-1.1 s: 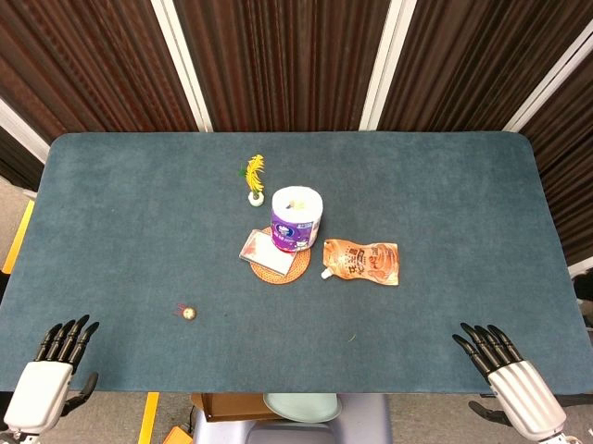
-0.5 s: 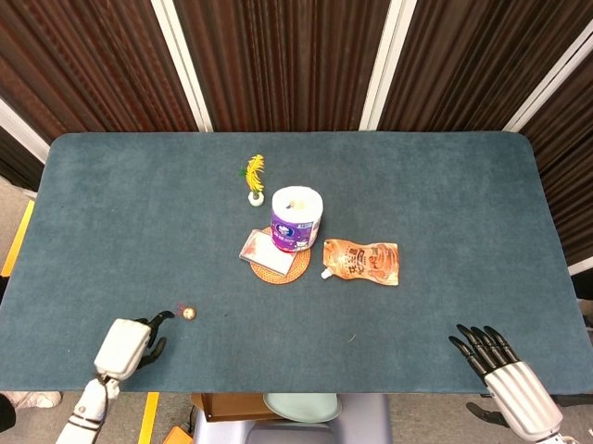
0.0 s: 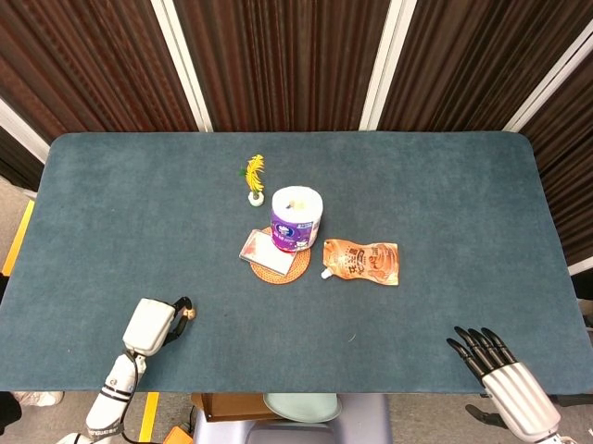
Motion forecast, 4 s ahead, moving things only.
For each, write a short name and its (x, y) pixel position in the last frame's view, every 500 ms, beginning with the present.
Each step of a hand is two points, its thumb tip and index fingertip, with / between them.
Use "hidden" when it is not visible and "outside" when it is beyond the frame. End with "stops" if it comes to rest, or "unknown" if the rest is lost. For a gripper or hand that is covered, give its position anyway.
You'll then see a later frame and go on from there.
left robot hand: (185, 317)/(190, 307) (188, 314)/(191, 307) (185, 313)/(187, 308) (186, 313)/(187, 308) (188, 313)/(189, 308) (187, 313)/(187, 308) (183, 302)/(183, 299) (183, 307)/(184, 302) (184, 314)/(195, 277)

